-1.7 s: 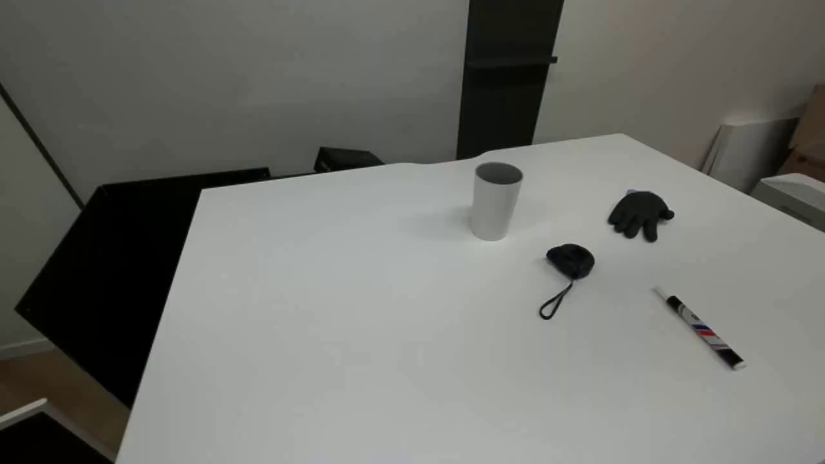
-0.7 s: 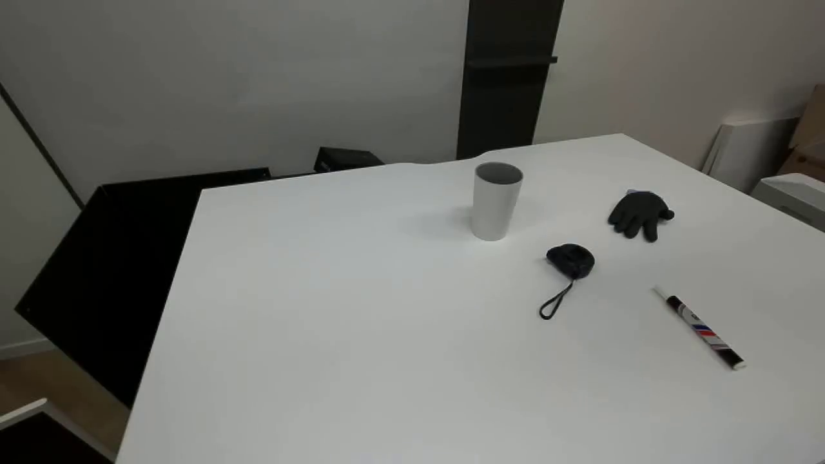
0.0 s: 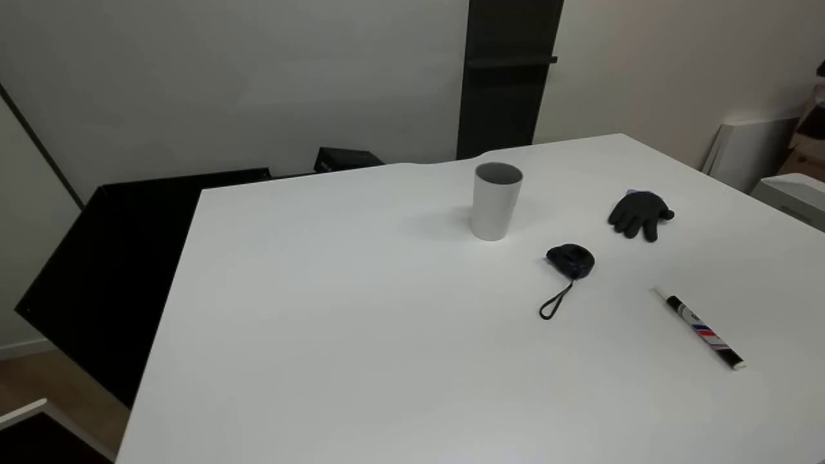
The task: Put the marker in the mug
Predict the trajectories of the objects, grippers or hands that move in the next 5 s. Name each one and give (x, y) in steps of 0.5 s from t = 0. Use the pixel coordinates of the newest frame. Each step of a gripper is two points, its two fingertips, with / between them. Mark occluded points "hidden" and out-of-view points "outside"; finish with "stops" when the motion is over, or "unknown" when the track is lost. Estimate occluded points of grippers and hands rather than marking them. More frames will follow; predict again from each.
gripper: outside/(812, 139) outside/(800, 234) (806, 235)/(757, 250) (804, 237)/(755, 252) (802, 246)/(756, 265) (788, 277)/(742, 296) (773, 309)/(727, 330) (761, 326)/(712, 345) (758, 334)/(705, 347) stops

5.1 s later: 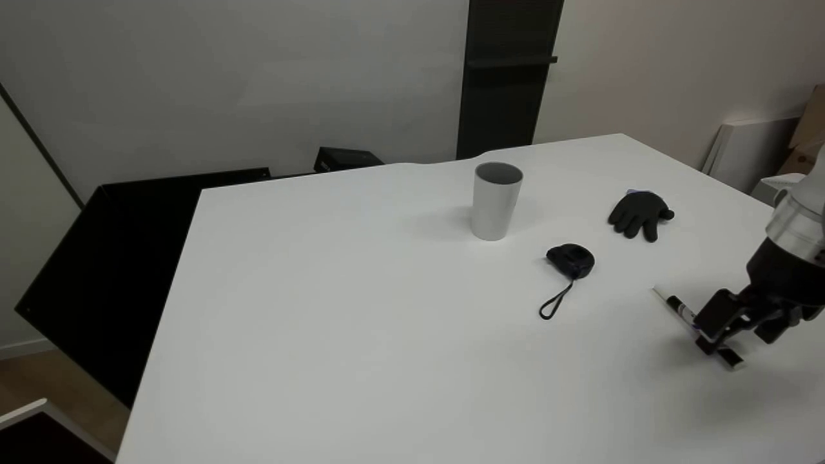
black and white marker: (699, 327) (699, 327) (718, 310) (739, 291) (744, 233) (721, 185) (658, 173) (592, 163) (547, 148) (525, 129) (519, 120)
gripper: (760, 337)/(706, 348) (746, 344)/(712, 351) (754, 342)/(735, 344) (767, 315)/(745, 314) (770, 251)/(747, 247) (745, 200)/(723, 195) (671, 168)/(651, 161) (596, 170)/(579, 162) (547, 151)/(531, 143) (528, 127)/(513, 118) (522, 115)/(507, 106)

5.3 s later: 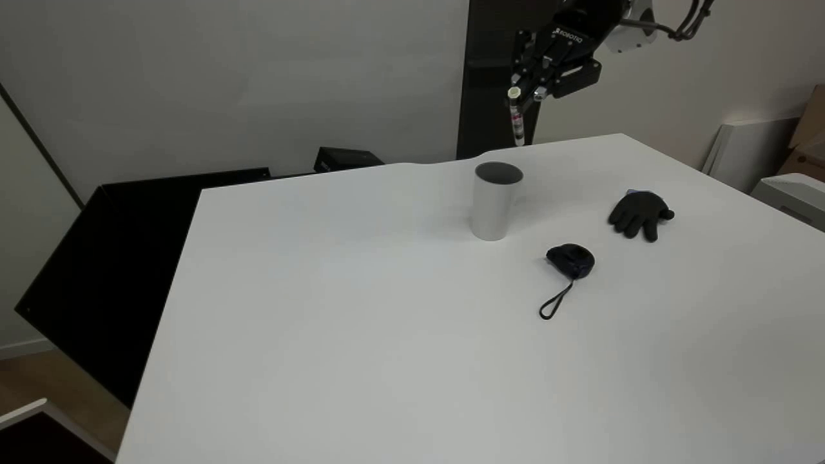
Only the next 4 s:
black and white marker: (517, 119) (517, 120) (515, 121) (513, 122) (507, 131) (499, 141) (497, 150) (498, 159) (496, 186)
gripper: (521, 114)/(506, 105) (522, 115)/(507, 107) (522, 115)/(507, 107) (520, 117)/(505, 108) (507, 124)/(493, 115) (497, 134)/(484, 125) (498, 139)/(487, 131) (499, 151)/(488, 143) (499, 155)/(483, 142)

